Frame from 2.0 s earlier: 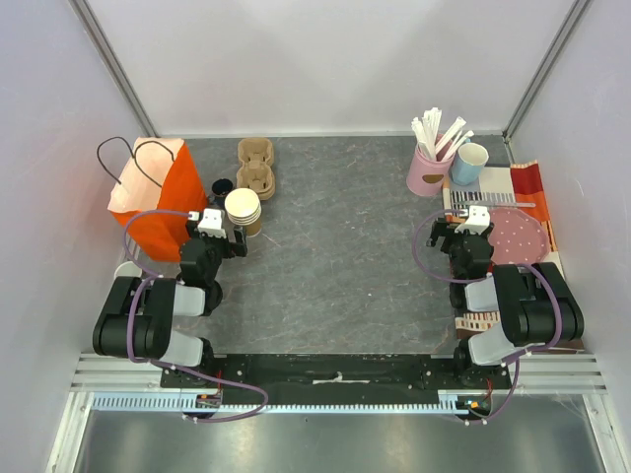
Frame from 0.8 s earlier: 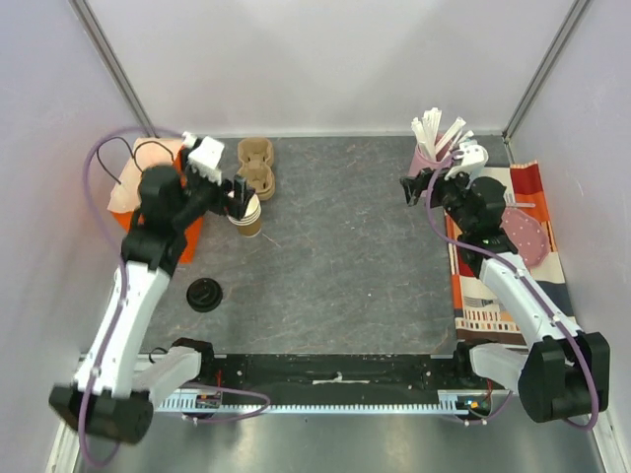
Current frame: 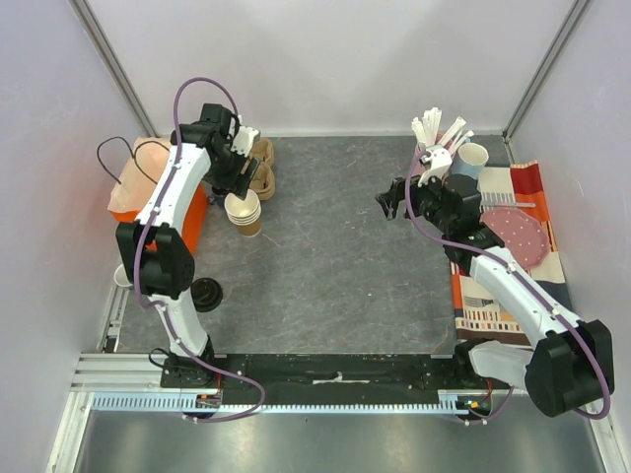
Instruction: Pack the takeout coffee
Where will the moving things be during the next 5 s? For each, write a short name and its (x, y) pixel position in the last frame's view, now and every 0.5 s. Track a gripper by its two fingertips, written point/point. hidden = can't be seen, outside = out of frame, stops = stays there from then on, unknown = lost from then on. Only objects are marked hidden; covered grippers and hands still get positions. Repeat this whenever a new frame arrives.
brown paper cup: (244, 209) (244, 209) (272, 214) (320, 227) (343, 232) (345, 232) (344, 232) (342, 232) (341, 232) (340, 232) (340, 221)
brown paper cup: (245, 213) (245, 213) (273, 219) (321, 232) (343, 236) (345, 236) (344, 236) stops
stack of brown paper cups: (246, 218) (246, 218) (275, 226) (322, 238) (344, 242) (345, 241) (344, 241) stops
robot's left gripper: (222, 187)/(244, 197) (231, 196)/(240, 200) (268, 213)/(268, 213) (328, 217)/(328, 217) (336, 214)/(341, 225) (313, 190)/(323, 201) (300, 195)/(312, 205) (300, 195)/(312, 205) (318, 209)/(328, 218) (327, 210)/(334, 217) (328, 206)/(336, 212)
robot's right gripper: (378, 196)/(406, 187) (375, 198)/(403, 188) (374, 197)/(403, 187) (391, 196)/(424, 193) (385, 203)/(415, 200) (364, 203)/(379, 200) (355, 219)/(360, 217) (355, 215)/(356, 214) (355, 218)/(356, 217) (354, 219)/(354, 219) (354, 212)/(354, 212)

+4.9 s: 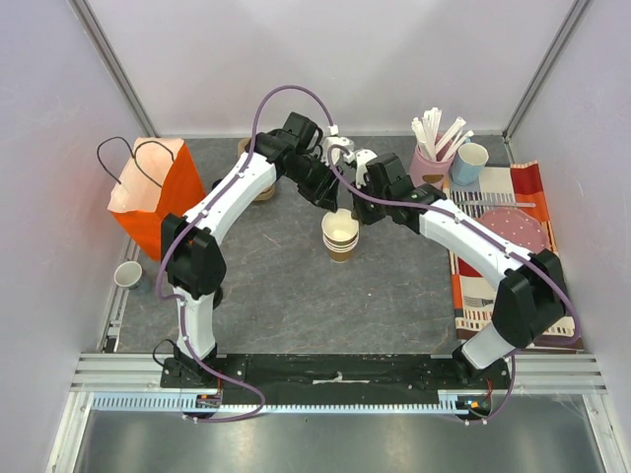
brown paper cup: (340, 230) (338, 195) (396, 205) (396, 218) (395, 226) (395, 226) (395, 226) (395, 226) hidden hidden (395, 226)
stack of brown paper cups: (340, 242) (336, 240) (336, 240) (337, 241) (338, 241) (339, 238) (330, 235) stops
robot's left gripper: (329, 205)/(336, 211) (318, 167)/(331, 178) (314, 189)/(326, 198) (326, 217)/(333, 222) (329, 219)/(329, 219) (332, 215)/(332, 215) (322, 216)/(322, 216) (318, 205)/(328, 212) (330, 238)/(329, 252) (331, 238)/(329, 250) (329, 242)/(328, 246)
robot's right gripper: (354, 215)/(354, 215) (356, 186)/(356, 186) (419, 194)/(419, 194) (410, 218)/(417, 218) (393, 204)/(410, 203) (349, 213)/(356, 211) (349, 213)/(360, 212) (355, 221)/(365, 222) (354, 239)/(363, 242) (348, 236)/(355, 239) (347, 239)/(354, 242)

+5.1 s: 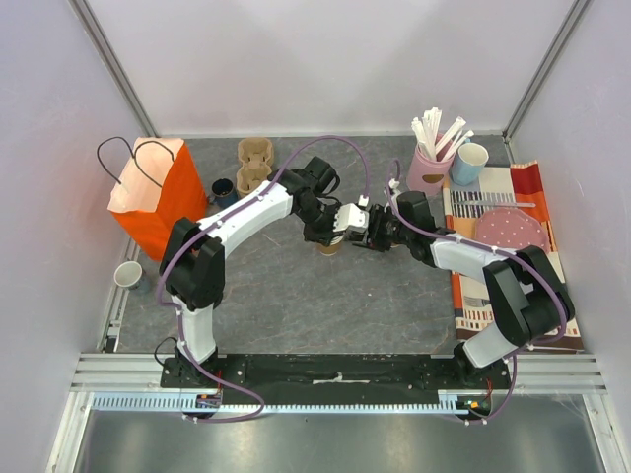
brown paper cup: (329, 231) (329, 230) (328, 227) (329, 222) (331, 211) (315, 216) (286, 242) (291, 269) stops
robot's left gripper: (329, 243)/(329, 245) (332, 236)/(331, 242) (331, 237)/(331, 237) (333, 234)/(333, 234) (335, 225)/(335, 225) (335, 204)/(335, 204) (281, 258)/(281, 258) (292, 278)/(292, 278) (296, 260)/(296, 286) (246, 232)/(263, 249) (197, 293)/(202, 313)
robot's right gripper: (347, 239)/(354, 243) (345, 236)/(352, 239) (343, 234)/(350, 237) (342, 229)/(348, 233) (343, 227)/(349, 231) (344, 222)/(351, 226) (348, 201)/(357, 203) (352, 203)/(362, 205) (353, 203)/(363, 205) (346, 190)/(357, 189) (343, 204)/(353, 203)

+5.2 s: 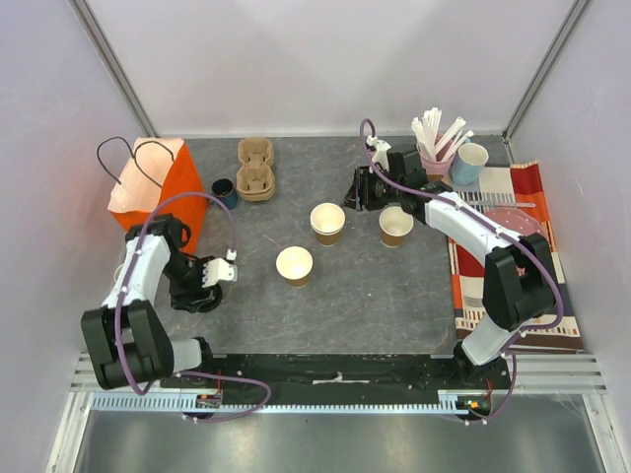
black plastic lid: (204, 294) (204, 294) (208, 287) (231, 258) (257, 217) (274, 189) (281, 180) (284, 181) (285, 184) (288, 203) (298, 246)
black plastic lid: (205, 296) (205, 296) (209, 289) (232, 259) (260, 218) (278, 190) (291, 187) (297, 192) (299, 191) (321, 196) (359, 188)
robot's left gripper: (197, 291)/(195, 312) (200, 299)/(195, 313) (198, 298)/(198, 298) (229, 269)/(229, 269) (251, 221)/(251, 221) (272, 192)/(272, 192) (280, 186)/(280, 186) (282, 188)/(282, 188) (282, 191)/(282, 191) (293, 214)/(293, 214) (295, 255)/(295, 255)
robot's right gripper: (343, 204)/(353, 203) (344, 210)/(354, 209) (341, 213)/(352, 212) (340, 211)/(351, 210) (331, 193)/(343, 191) (303, 198)/(306, 187) (293, 198)/(293, 192) (292, 192)/(291, 191) (293, 196)/(293, 195) (314, 204)/(315, 203) (354, 193)/(355, 192)

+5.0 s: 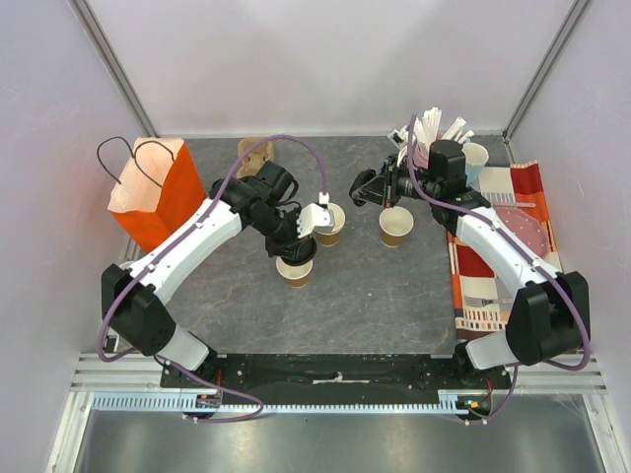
black plastic lid: (299, 250) (296, 256) (294, 260) stops
robot's left gripper: (295, 257)/(295, 257) (294, 265)/(294, 265) (293, 268)/(293, 268) (292, 271)/(292, 271) (291, 269)/(291, 274) (296, 250)/(295, 268) (318, 205)/(317, 224) (346, 202)/(343, 222) (357, 197)/(356, 212) (362, 193)/(361, 205) (361, 198)/(361, 201)
robot's right gripper: (354, 194)/(355, 193) (359, 196)/(360, 195) (361, 198)/(362, 197) (361, 198)/(362, 197) (361, 198)/(362, 197) (360, 203)/(361, 202) (365, 212)/(365, 211) (371, 208)/(370, 207) (369, 201)/(369, 199) (368, 198)/(368, 196) (367, 196)/(366, 195)

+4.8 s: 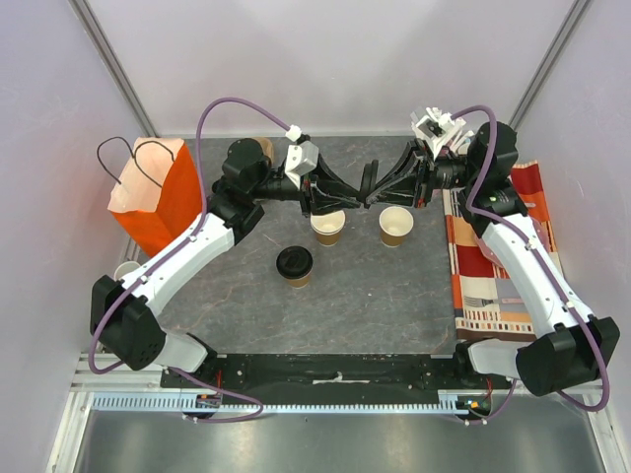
black plastic lid: (369, 183) (367, 186) (355, 191) (334, 292) (312, 339) (312, 339) (312, 339) (318, 323) (330, 230) (327, 204) (324, 203)
robot's left gripper: (361, 196)/(360, 204) (360, 202)/(360, 202) (356, 206)/(356, 206) (350, 209)/(350, 209) (322, 186)/(325, 191) (261, 191)/(274, 197) (240, 204)/(254, 208) (257, 208)/(266, 212) (303, 202)/(315, 217) (314, 190)/(328, 205) (319, 196)/(321, 199)
robot's right gripper: (367, 196)/(366, 195) (366, 197)/(366, 196) (360, 204)/(359, 198) (358, 206)/(358, 205) (348, 250)/(356, 241) (322, 302)/(331, 282) (314, 330)/(318, 316) (323, 318)/(323, 318) (344, 209)/(344, 209) (342, 190)/(342, 190) (339, 190)/(339, 190)

